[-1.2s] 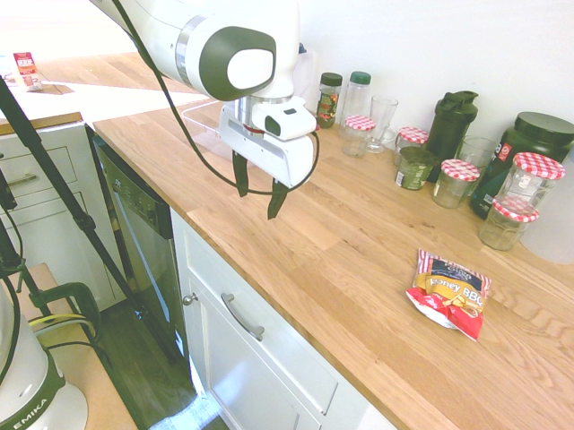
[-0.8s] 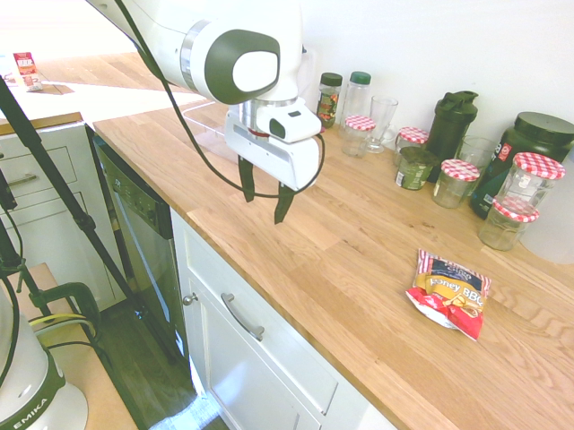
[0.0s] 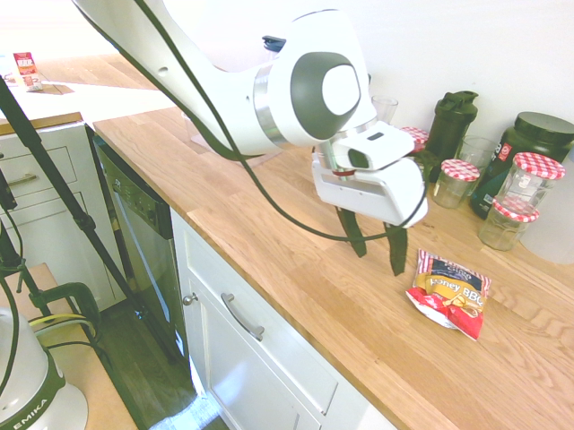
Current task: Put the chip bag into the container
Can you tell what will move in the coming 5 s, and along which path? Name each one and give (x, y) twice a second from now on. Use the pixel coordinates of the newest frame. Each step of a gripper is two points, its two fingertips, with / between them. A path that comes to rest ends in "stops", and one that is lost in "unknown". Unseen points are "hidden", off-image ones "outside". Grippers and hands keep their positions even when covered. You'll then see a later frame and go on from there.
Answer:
honey BBQ chip bag: (449, 292) (451, 293) (454, 293) (456, 294) (453, 288) (446, 268) (438, 247) (353, 160) (291, 127) (259, 118) (258, 123)
gripper: (393, 266)/(359, 249) (458, 299)/(416, 282) (453, 295)/(411, 278) (458, 305)/(416, 286) (449, 304)/(419, 290) (438, 295)/(429, 291) (431, 270)/(431, 270) (347, 169)/(347, 169) (264, 117)/(264, 117) (249, 123)/(249, 123) (242, 134)/(242, 134)

